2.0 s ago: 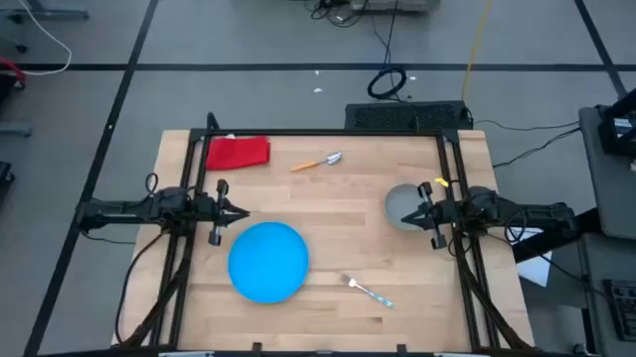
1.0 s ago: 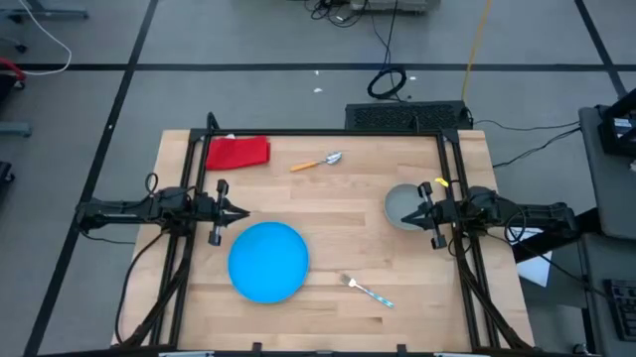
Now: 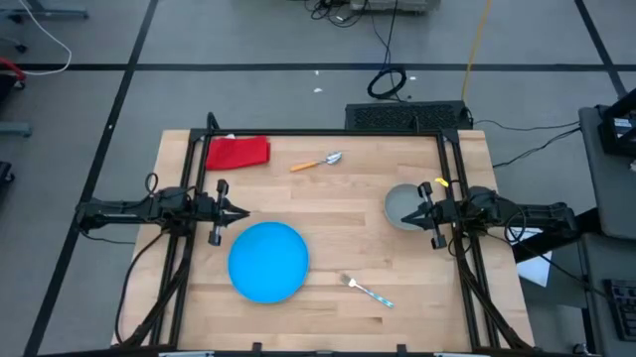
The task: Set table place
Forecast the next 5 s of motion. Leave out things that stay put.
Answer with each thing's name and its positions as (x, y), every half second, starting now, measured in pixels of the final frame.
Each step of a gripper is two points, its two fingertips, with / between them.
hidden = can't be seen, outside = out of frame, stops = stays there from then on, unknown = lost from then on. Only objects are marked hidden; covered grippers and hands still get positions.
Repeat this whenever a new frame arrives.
robot's left gripper: (250, 214)/(249, 216) (250, 214)/(249, 216) (250, 209)/(250, 212) (249, 213)/(249, 214) (238, 201)/(238, 201) (220, 179)/(220, 180) (207, 163)/(207, 163) (214, 162)/(214, 162) (213, 168)/(213, 168) (218, 177)/(217, 177) (243, 203)/(243, 204)
robot's right gripper: (401, 221)/(401, 221) (401, 221)/(401, 221) (401, 221)/(401, 221) (401, 221)/(401, 221) (401, 221)/(401, 221) (401, 221)/(401, 221) (401, 221)/(401, 221) (411, 205)/(411, 205) (409, 187)/(409, 187) (403, 179)/(403, 179) (397, 186)/(397, 186)

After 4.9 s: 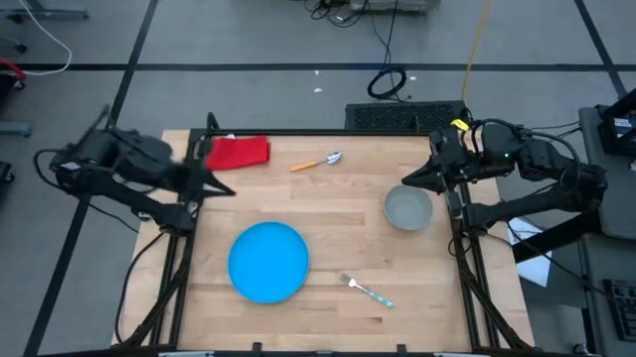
blue plate: (268, 262) (268, 262) (268, 262) (268, 262) (268, 262) (274, 255) (282, 247) (289, 239) (324, 217) (332, 222) (333, 223)
robot's left gripper: (238, 197)/(238, 197) (255, 252)/(253, 258) (259, 284)/(253, 299) (257, 297)/(251, 313) (257, 295)/(251, 310) (256, 295)/(255, 298) (258, 293)/(257, 294) (269, 273)/(269, 273) (299, 248)/(298, 248) (306, 250)/(306, 250) (309, 250)/(308, 251)
robot's right gripper: (400, 183)/(400, 183) (386, 195)/(386, 195) (382, 196)/(382, 196) (382, 196)/(382, 196) (382, 196)/(382, 196) (382, 196)/(382, 196) (379, 213)/(379, 213) (381, 221)/(381, 221) (387, 220)/(387, 220) stops

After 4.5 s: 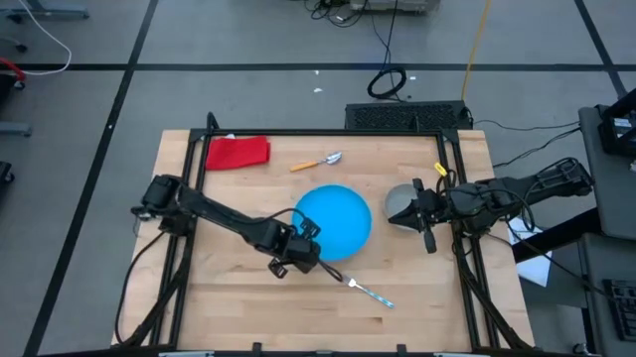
robot's left gripper: (306, 250)/(306, 250) (309, 250)/(308, 251) (313, 243)/(306, 252) (313, 239)/(310, 253) (303, 224)/(304, 238) (307, 222)/(309, 236) (309, 219)/(311, 233) (305, 222)/(307, 235) (304, 221)/(306, 234) (301, 217)/(303, 230) (290, 217)/(291, 230)
robot's right gripper: (389, 221)/(389, 221) (389, 221)/(389, 221) (389, 221)/(389, 221) (383, 223)/(383, 223) (383, 222)/(383, 218) (394, 219)/(394, 215) (407, 223)/(408, 219) (421, 232)/(422, 225) (418, 238)/(419, 224) (412, 237)/(413, 224) (404, 233)/(405, 220)

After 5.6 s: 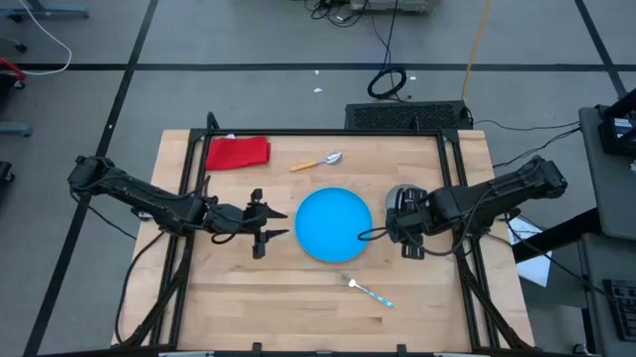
gray bowl: (408, 206) (408, 206) (408, 206) (408, 206) (407, 205) (404, 202) (397, 196) (381, 192) (360, 195) (347, 199) (338, 203)
robot's right gripper: (403, 234)/(405, 219) (407, 239)/(408, 222) (406, 235)/(407, 221) (405, 231)/(406, 222) (404, 227)/(404, 227) (404, 226)/(404, 226) (399, 217)/(399, 217) (389, 218)/(389, 218) (363, 223)/(363, 223) (350, 226)/(350, 226) (345, 231)/(345, 231)

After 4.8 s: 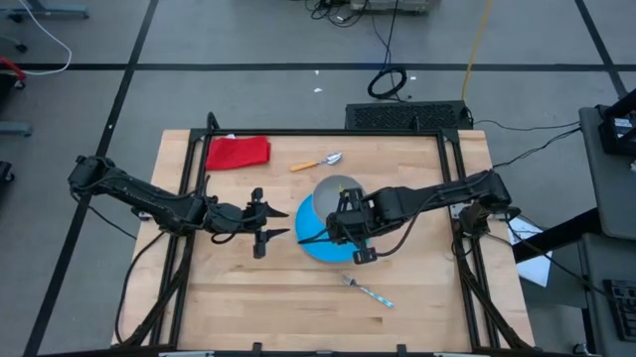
gray bowl: (339, 201) (337, 206) (336, 211) (334, 215) (333, 219) (333, 220) (327, 225) stops
robot's left gripper: (289, 217)/(290, 230) (289, 216)/(290, 230) (289, 216)/(290, 230) (289, 216)/(290, 230) (289, 216)/(290, 230) (289, 216)/(290, 230) (289, 216)/(290, 230) (289, 216)/(290, 230) (289, 217)/(290, 224) (298, 225)/(299, 226) (302, 228)/(302, 228)
robot's right gripper: (347, 229)/(347, 229) (341, 234)/(341, 234) (338, 237)/(338, 237) (337, 239)/(337, 239) (337, 241)/(336, 241) (337, 241)/(336, 241) (338, 244)/(337, 237) (321, 264)/(320, 256) (326, 259)/(326, 255) (354, 254)/(354, 249) (366, 249)/(366, 244)

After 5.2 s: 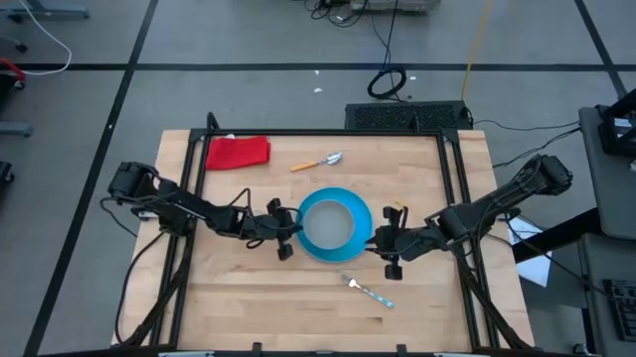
robot's left gripper: (304, 228)/(304, 229) (309, 226)/(309, 226) (306, 221)/(306, 221) (297, 217)/(297, 217) stops
robot's right gripper: (366, 249)/(366, 244) (362, 251)/(362, 246) (351, 262)/(352, 258) (344, 254)/(345, 250) (344, 254)/(345, 250) (367, 273)/(368, 269) (378, 302)/(381, 292) (379, 306)/(383, 295) (377, 306)/(381, 294) (378, 305)/(381, 294) (381, 301)/(382, 295)

